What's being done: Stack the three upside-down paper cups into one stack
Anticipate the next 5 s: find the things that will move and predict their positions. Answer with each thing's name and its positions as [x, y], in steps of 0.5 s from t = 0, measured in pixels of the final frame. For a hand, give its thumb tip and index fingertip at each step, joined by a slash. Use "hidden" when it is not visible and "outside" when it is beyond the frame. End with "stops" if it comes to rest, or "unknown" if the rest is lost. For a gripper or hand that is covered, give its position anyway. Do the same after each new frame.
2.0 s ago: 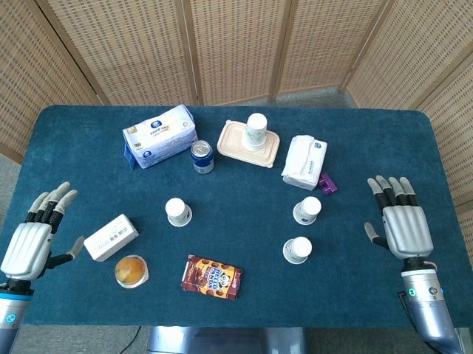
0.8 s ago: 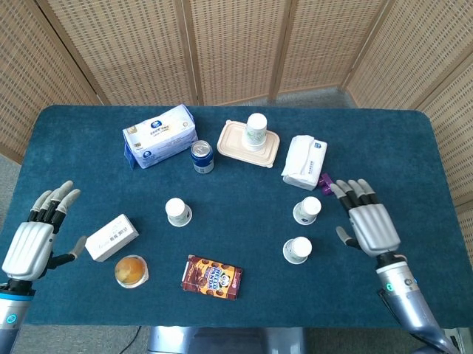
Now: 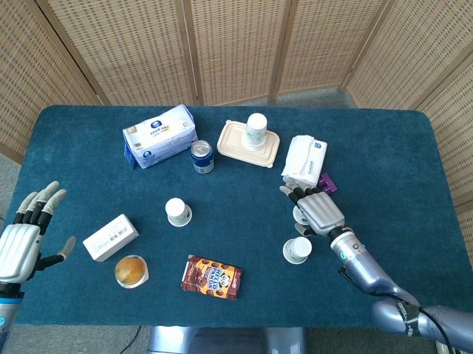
white paper cup: [307, 210] [307, 210] [307, 211] [309, 213] [311, 216] [314, 223] [313, 235] [306, 244] [301, 245] [300, 247] [299, 249]
right hand: [297, 226]/[282, 188] [304, 222]/[290, 189] [307, 221]/[296, 199] [309, 222]/[299, 203] [311, 225]/[301, 205] [315, 233]/[305, 211] [316, 245]/[305, 223] [308, 253]/[297, 232] [303, 254]/[292, 233] [304, 255]/[291, 231] [306, 257]/[288, 225]

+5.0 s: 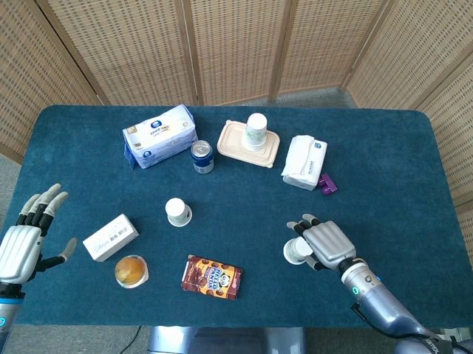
white paper cup: [299, 249] [299, 249] [299, 249] [299, 249] [296, 250] [278, 246] [263, 233] [260, 227] stops
white paper cup: [297, 250] [297, 250] [297, 250] [297, 250] [295, 251] [276, 247] [263, 234] [260, 227] stops
left hand: [75, 240]/[67, 194] [77, 241]/[70, 195] [77, 242]/[69, 196] [68, 245]/[60, 199] [66, 246]/[58, 199] [68, 246]/[60, 200] [66, 246]/[58, 200] [64, 246]/[56, 200] [71, 245]/[65, 199] [88, 243]/[89, 199] [117, 235]/[123, 193]
right hand: [306, 257]/[288, 225] [313, 259]/[293, 221] [307, 260]/[289, 224] [306, 263]/[288, 232] [302, 262]/[289, 238] [283, 257]/[271, 236] [268, 244]/[255, 223] [267, 237]/[250, 209] [278, 237]/[260, 203] [303, 228]/[289, 189] [327, 222]/[318, 180]

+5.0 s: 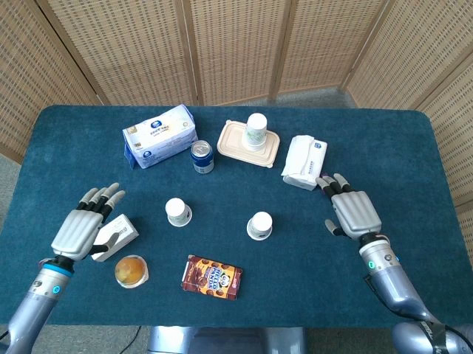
white paper cup: [178, 212] [178, 212] [178, 212] [178, 212] [178, 212] [178, 212] [185, 210] [209, 212] [237, 219] [250, 219] [257, 219]
left hand: [117, 235]/[123, 193] [146, 227]/[156, 189] [176, 227]/[188, 192] [178, 226]/[190, 195] [179, 224]/[189, 198] [178, 221]/[187, 201] [183, 218]/[192, 198] [205, 220]/[217, 200] [233, 227]/[247, 208] [247, 227]/[261, 209] [254, 226]/[268, 207]
right hand: [327, 222]/[318, 180] [340, 227]/[332, 183] [351, 229]/[344, 184] [354, 231]/[348, 186] [354, 232]/[349, 187] [355, 232]/[350, 187] [356, 230]/[352, 186] [353, 229]/[349, 184] [350, 229]/[346, 184] [353, 229]/[350, 183] [355, 228]/[352, 182]

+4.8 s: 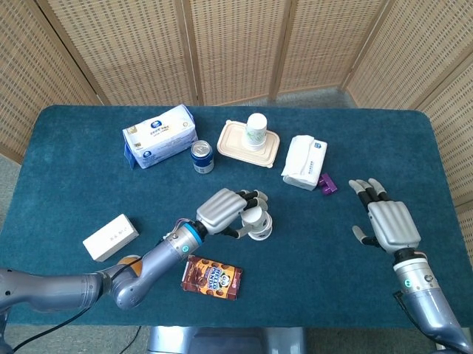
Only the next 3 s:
left hand: [252, 226]/[266, 207] [258, 226]/[272, 208] [249, 231]/[271, 201] [208, 227]/[230, 192] [139, 228]/[150, 188] [83, 240]/[84, 197] [70, 245]/[67, 200]
right hand: [355, 228]/[351, 182] [357, 227]/[353, 181] [359, 227]/[356, 180] [358, 228]/[354, 182] [367, 228]/[365, 182] [382, 231]/[383, 186] [390, 233]/[394, 188]

